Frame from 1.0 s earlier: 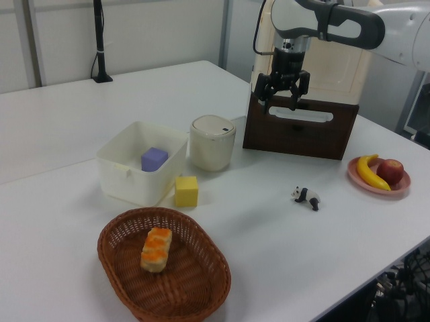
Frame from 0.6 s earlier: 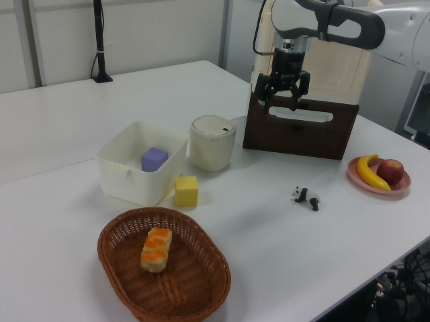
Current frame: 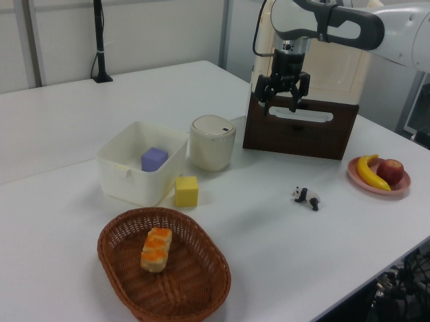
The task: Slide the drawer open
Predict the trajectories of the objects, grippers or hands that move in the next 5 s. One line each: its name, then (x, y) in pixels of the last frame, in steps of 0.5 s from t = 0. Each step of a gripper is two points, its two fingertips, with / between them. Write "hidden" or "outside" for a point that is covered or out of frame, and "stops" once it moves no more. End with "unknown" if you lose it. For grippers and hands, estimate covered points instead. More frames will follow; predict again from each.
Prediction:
dark brown drawer with white handle: (302, 111) (302, 111) (302, 111) (302, 111) (302, 111) (302, 111) (302, 111) (302, 113) (303, 118) (303, 123) (304, 125)
gripper: (291, 111)/(264, 114) (291, 113)/(264, 116) (291, 116)/(264, 119) (293, 111)/(270, 119) (298, 114)/(283, 128) (302, 113)/(293, 130) (300, 117)/(293, 135) (299, 124)/(293, 142) (302, 132)/(297, 148) (302, 137)/(297, 153) (300, 132)/(294, 148)

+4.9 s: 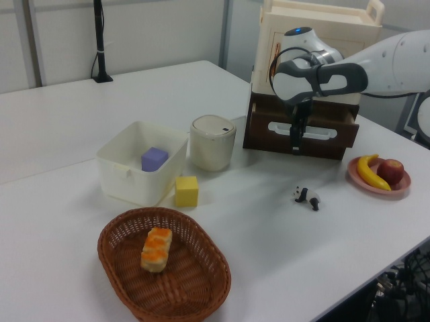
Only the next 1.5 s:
gripper: (301, 137)/(297, 153) (300, 112)/(291, 127) (285, 120)/(261, 128) (286, 120)/(258, 124)

